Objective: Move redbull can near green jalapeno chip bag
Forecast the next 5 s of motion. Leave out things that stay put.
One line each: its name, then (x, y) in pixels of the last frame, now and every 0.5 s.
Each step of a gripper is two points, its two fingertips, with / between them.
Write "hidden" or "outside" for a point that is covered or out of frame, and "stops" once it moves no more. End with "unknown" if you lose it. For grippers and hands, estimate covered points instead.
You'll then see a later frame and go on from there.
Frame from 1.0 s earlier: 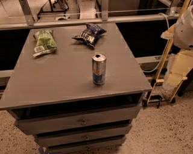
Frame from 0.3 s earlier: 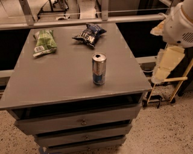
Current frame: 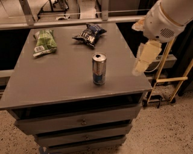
Red Bull can: (99, 69) (99, 69) (99, 69) (99, 69) (100, 68) (102, 64) (100, 53) (89, 38) (81, 39) (67, 40) (63, 41)
robot gripper with yellow fingers: (136, 74)/(132, 28) (112, 73)/(109, 31) (98, 76)/(95, 38) (95, 76)/(94, 50) (96, 73)/(96, 60) (99, 68)/(99, 56) (97, 56)/(97, 45) (85, 41)/(86, 31) (78, 41)/(79, 32) (64, 43)/(66, 33) (60, 43)/(62, 34)

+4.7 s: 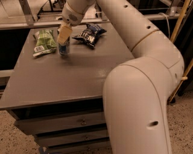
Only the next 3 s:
Red Bull can: (64, 41) (63, 41) (65, 42) (67, 43) stops
robot gripper with yellow fingers: (60, 43)/(62, 34) (60, 43)/(62, 34) (59, 44)/(62, 33) (59, 48)/(62, 23) (65, 49)/(67, 18) (75, 48)/(78, 15) (91, 48)/(93, 10)

